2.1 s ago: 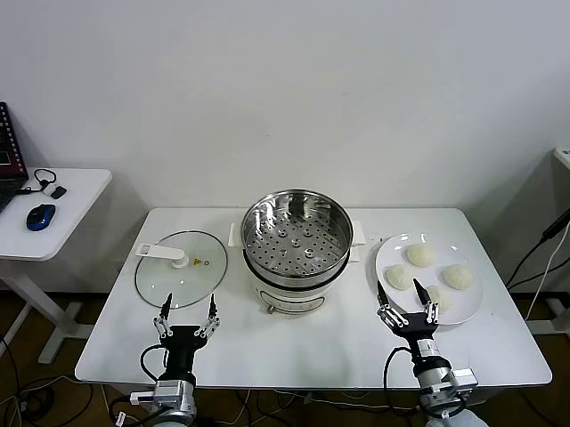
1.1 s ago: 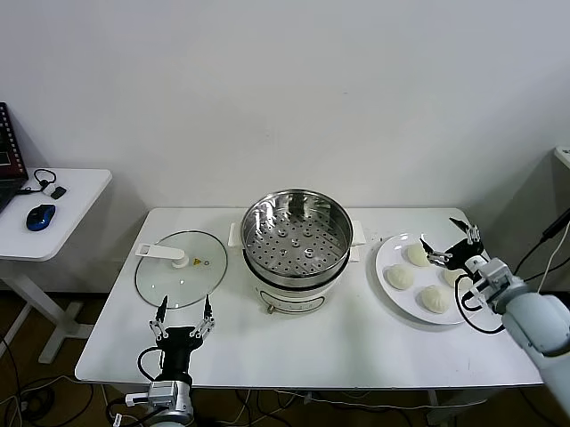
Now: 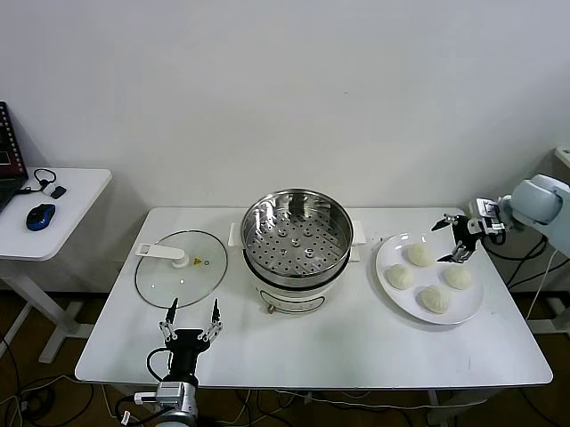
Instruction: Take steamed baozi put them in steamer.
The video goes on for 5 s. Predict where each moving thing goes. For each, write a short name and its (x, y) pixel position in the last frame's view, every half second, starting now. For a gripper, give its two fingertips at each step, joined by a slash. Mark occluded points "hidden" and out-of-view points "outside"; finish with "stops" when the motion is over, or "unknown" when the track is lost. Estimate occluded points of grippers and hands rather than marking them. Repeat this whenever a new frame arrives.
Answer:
white baozi: (420, 254) (420, 254) (420, 254) (420, 254) (420, 254) (419, 254) (413, 238) (405, 218) (398, 197) (353, 191) (311, 196)
robot's left gripper: (176, 296)/(214, 296) (167, 295)/(206, 294) (158, 296)/(197, 295) (158, 296)/(196, 295) (158, 297)/(197, 296) (156, 296)/(195, 295) (153, 296)/(192, 294) (150, 295)/(189, 293) (150, 294)/(190, 291) (149, 296)/(188, 294) (145, 297)/(184, 294)
robot's right gripper: (432, 237)/(438, 267) (426, 228)/(434, 254) (419, 234)/(428, 260) (417, 241)/(424, 266) (415, 244)/(421, 269) (416, 246)/(421, 269) (418, 244)/(422, 262) (418, 225)/(423, 243) (381, 190)/(393, 207) (329, 187)/(348, 200) (289, 197)/(311, 205)

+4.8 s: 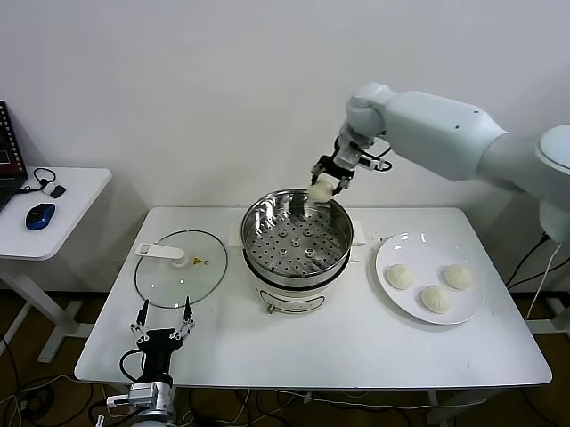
white baozi: (321, 190) (297, 204) (295, 215) stops
robot's right gripper: (301, 191)/(322, 200) (284, 208)/(306, 215) (281, 216)/(305, 224) (279, 208)/(308, 218) (294, 200)/(326, 212) (343, 197)/(365, 225) (395, 233)/(405, 264) (401, 251)/(408, 279) (399, 263)/(405, 290) (394, 266)/(399, 292) (396, 268)/(399, 285)

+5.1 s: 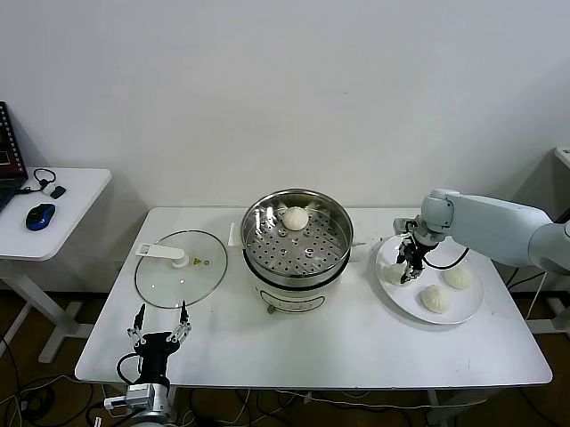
white baozi: (398, 273) (399, 258) (377, 218) (333, 223) (290, 228) (263, 232) (260, 236) stops
robot's right gripper: (397, 268)/(400, 284) (393, 248)/(397, 265) (366, 209)/(371, 227) (313, 204)/(317, 223) (272, 218)/(276, 236) (253, 229)/(257, 246) (253, 229)/(257, 249) (265, 212)/(272, 239) (325, 202)/(335, 230) (399, 228)/(412, 257) (434, 260)/(447, 290)

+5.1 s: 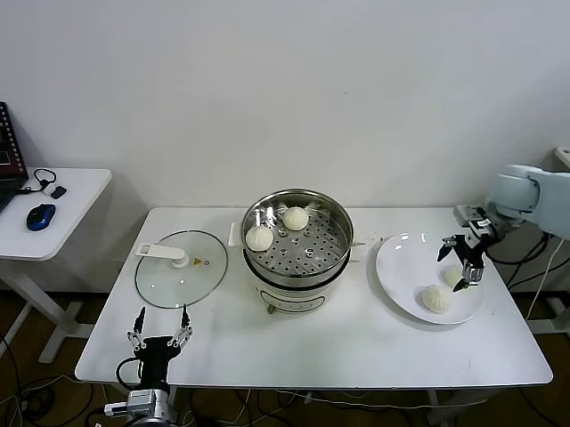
white baozi: (436, 298) (436, 298) (436, 298) (436, 298) (436, 297) (435, 294) (429, 287) (418, 261) (373, 216) (328, 211) (297, 229)
robot's right gripper: (437, 265)/(451, 295) (439, 280)/(450, 310) (432, 286)/(442, 316) (434, 286)/(443, 315) (434, 286)/(443, 314) (433, 285)/(439, 307) (432, 285)/(438, 303) (415, 250)/(423, 270) (368, 207)/(380, 226) (315, 202)/(334, 218) (285, 225)/(307, 236)

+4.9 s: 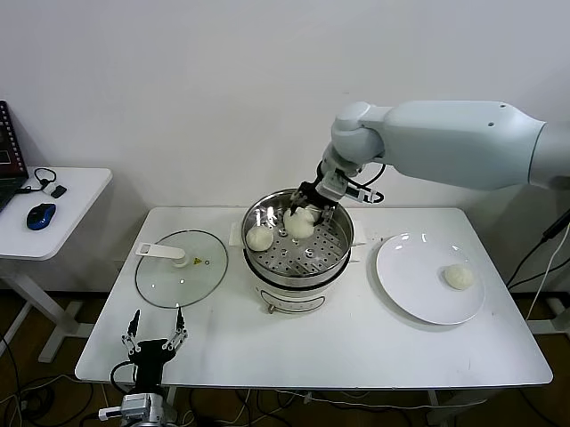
white baozi: (299, 224) (290, 247) (294, 256) (297, 260) stops
robot's right gripper: (289, 219)/(311, 231) (279, 242)/(302, 251) (281, 255)/(304, 262) (281, 257)/(310, 266) (289, 246)/(323, 258) (332, 221)/(356, 247) (395, 227)/(412, 256) (441, 247)/(458, 275) (458, 258)/(474, 286) (458, 260)/(472, 288) (453, 266)/(466, 293)

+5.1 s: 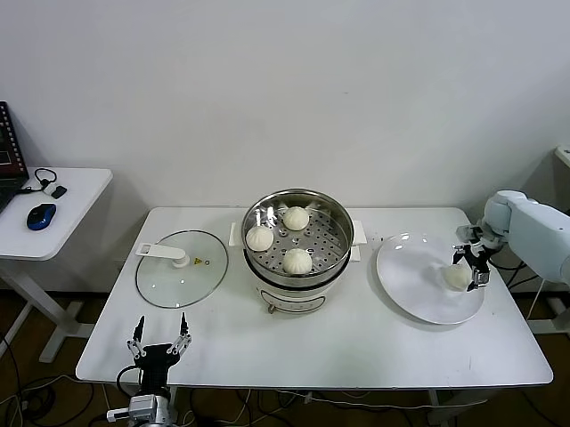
white baozi: (458, 277) (450, 258) (442, 240) (396, 220) (345, 216) (323, 224) (320, 231) stops
robot's left gripper: (142, 314)/(181, 310) (143, 314)/(183, 310) (146, 312)/(185, 308) (147, 307)/(186, 305) (143, 306)/(182, 304) (139, 307)/(179, 304) (136, 308)/(176, 304) (136, 306)/(176, 303) (138, 302)/(178, 299) stops
robot's right gripper: (453, 266)/(466, 293) (456, 270)/(463, 285) (446, 243)/(454, 260) (394, 215)/(401, 233) (342, 209)/(346, 227) (321, 222)/(324, 239) (319, 227)/(323, 248) (321, 213)/(326, 241) (328, 188)/(323, 219) (346, 158)/(320, 185) (397, 152)/(355, 166)

